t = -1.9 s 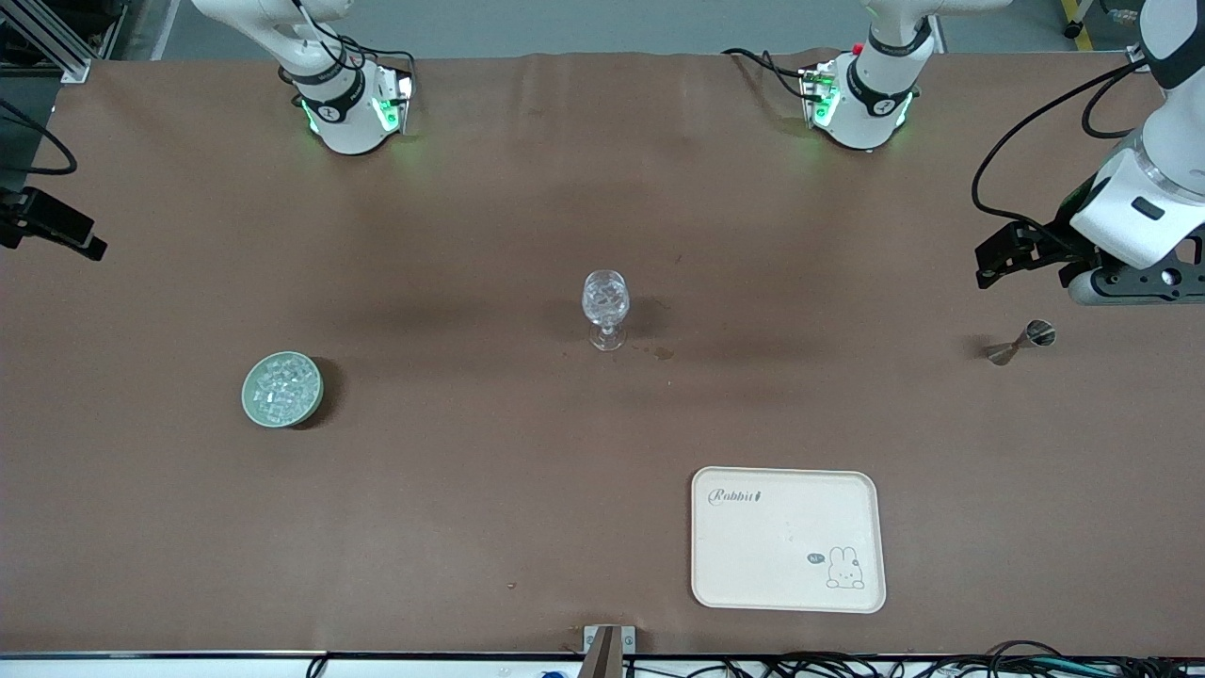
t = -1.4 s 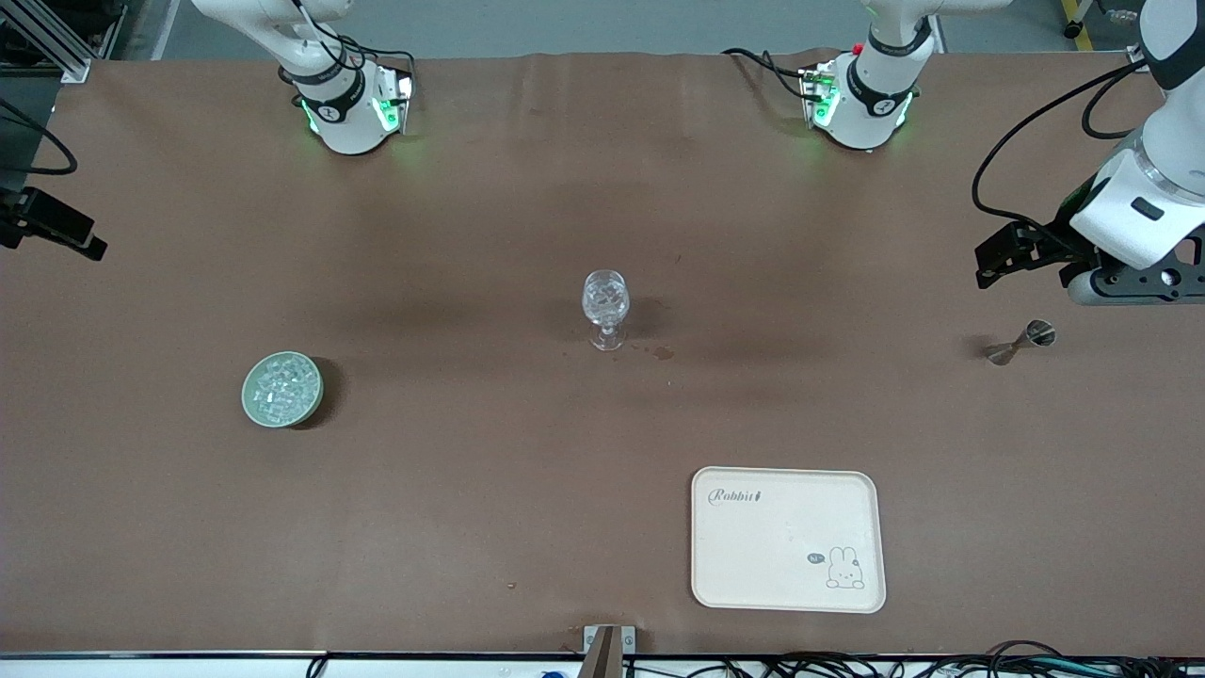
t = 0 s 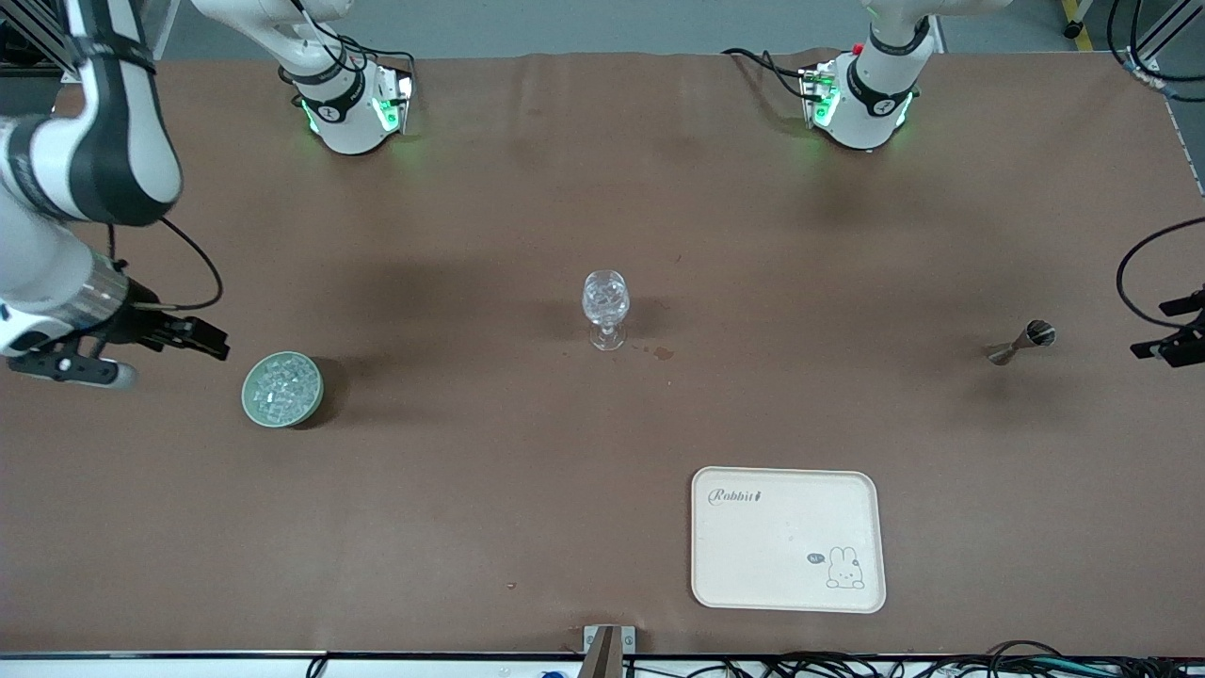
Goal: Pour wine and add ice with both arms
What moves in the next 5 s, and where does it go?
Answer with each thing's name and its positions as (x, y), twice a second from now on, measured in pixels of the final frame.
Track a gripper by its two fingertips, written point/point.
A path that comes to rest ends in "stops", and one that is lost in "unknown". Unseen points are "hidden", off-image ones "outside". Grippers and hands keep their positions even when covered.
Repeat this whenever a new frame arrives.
clear ice cube: (292, 392) (292, 392) (292, 392) (292, 392) (292, 392) (292, 392) (292, 392) (292, 392) (282, 391) (250, 392) (172, 373)
robot's left gripper: (1134, 352)/(1160, 314) (1111, 378)/(1125, 336) (1098, 381)/(1093, 337) (1064, 382)/(1055, 336) (1040, 374)/(1028, 329) (1032, 368)/(1020, 323) (1025, 365)/(1010, 321) (1022, 367)/(1006, 327) (1010, 361)/(1000, 337) stops
robot's right gripper: (164, 345)/(223, 353) (222, 371)/(263, 377) (252, 384)/(281, 388) (266, 386)/(292, 389) (271, 385)/(295, 388) (270, 390)/(295, 393) (259, 392)/(286, 394) (269, 390)/(293, 392) (271, 390)/(286, 391) (232, 389)/(248, 390) (158, 378)/(177, 380)

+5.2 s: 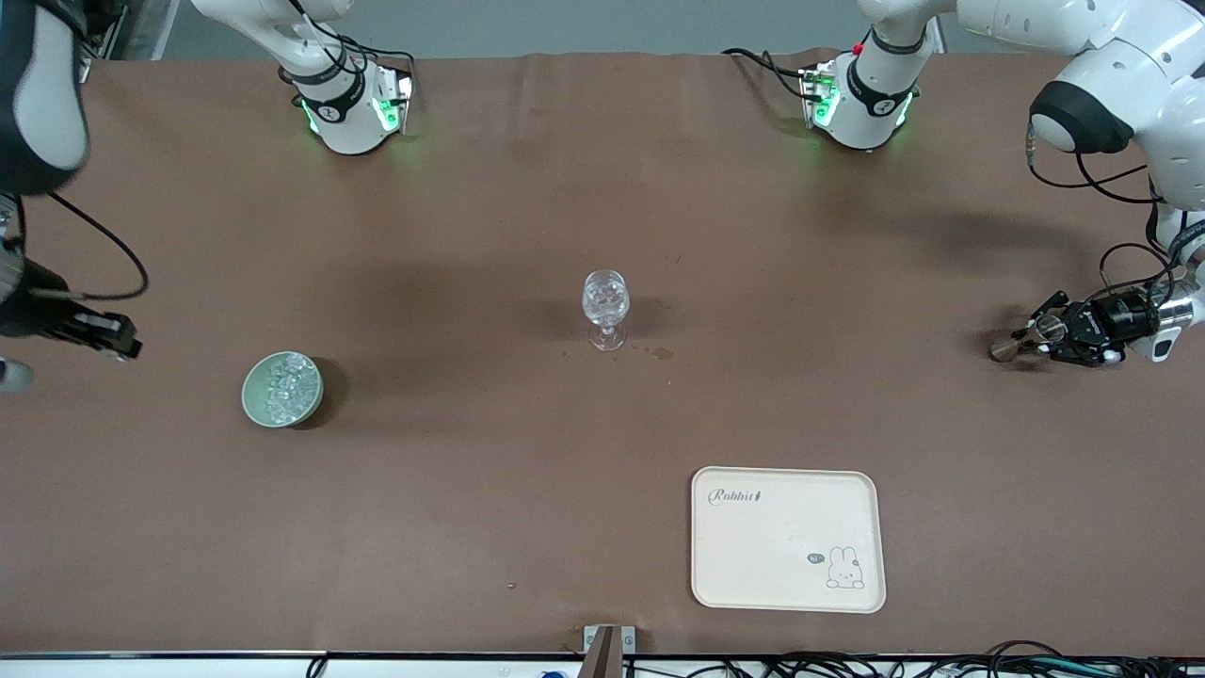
metal jigger: (1028, 339) (1020, 332) (1006, 329) (955, 313) (865, 304) (770, 304) (706, 299) (673, 299) (640, 299) (624, 300) (628, 300)
clear ice cube: (122, 356) (65, 290) (48, 253) stops
robot's left gripper: (1020, 348)/(1014, 336) (1022, 341)/(1017, 329) (995, 339)/(992, 327) (945, 323)/(945, 311) (848, 304)/(850, 293) (755, 322)/(757, 309) (688, 315)/(689, 303) (650, 310)/(652, 298) (645, 317)/(647, 305) stops
robot's right gripper: (116, 346)/(136, 350) (51, 271)/(75, 274) (48, 245)/(72, 248) stops

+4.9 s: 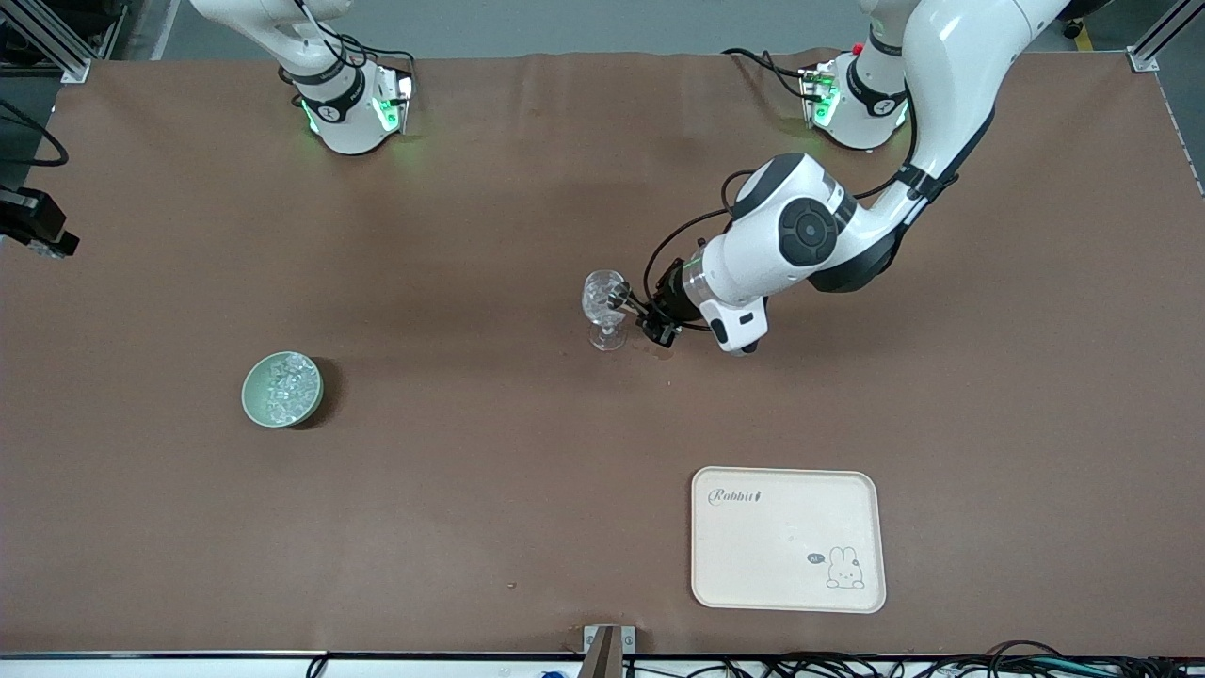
metal jigger: (627, 301) (634, 296) (638, 296) (639, 297) (642, 301) (721, 345) (805, 421) (845, 478) (851, 510) (827, 528) (812, 543)
clear ice cube: (51, 252) (51, 252) (51, 252) (54, 253) (63, 254) (163, 272) (363, 298) (525, 299) (599, 292) (612, 285) (614, 283)
robot's left gripper: (640, 322)/(644, 310) (641, 312)/(646, 301) (645, 308)/(650, 298) (643, 306)/(647, 295) (650, 321)/(654, 309) (724, 363)/(726, 349) (803, 437)/(799, 422) (843, 498)/(837, 484) (842, 519)/(835, 506) (815, 544)/(807, 532) (810, 554)/(802, 543)
robot's right gripper: (51, 243)/(74, 246) (51, 243)/(74, 246) (51, 243)/(75, 246) (51, 243)/(75, 246) (61, 244)/(84, 247) (154, 262)/(176, 264) (363, 291)/(382, 296) (523, 290)/(541, 295) (577, 284)/(594, 288) (595, 269)/(612, 273) (604, 263)/(620, 266)

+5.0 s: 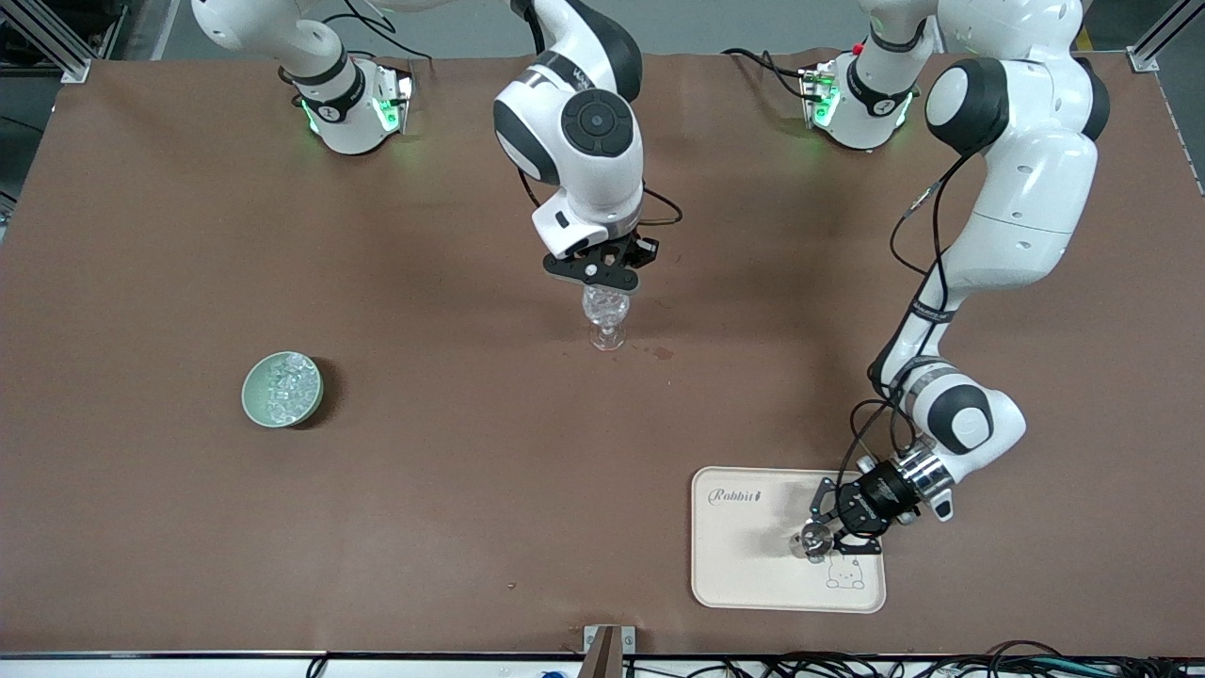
metal jigger: (811, 542) (825, 549) stops
robot's left gripper: (807, 554)/(800, 542) (829, 564)/(818, 551) (853, 570)/(819, 526) (874, 549)/(840, 497) (916, 518)/(893, 463) (968, 511)/(959, 468) (1025, 497)/(1038, 474) (1064, 458)/(1119, 449) (1010, 364)/(1080, 368) (1007, 299)/(1083, 301) (972, 269)/(1047, 272)
robot's right gripper: (604, 263)/(620, 267) (599, 269)/(615, 273) (598, 270)/(614, 274) (594, 268)/(619, 274) (581, 271)/(623, 282) (413, 311)/(476, 334) (165, 298)/(230, 327) outside/(49, 263) (0, 247)/(74, 263) stops

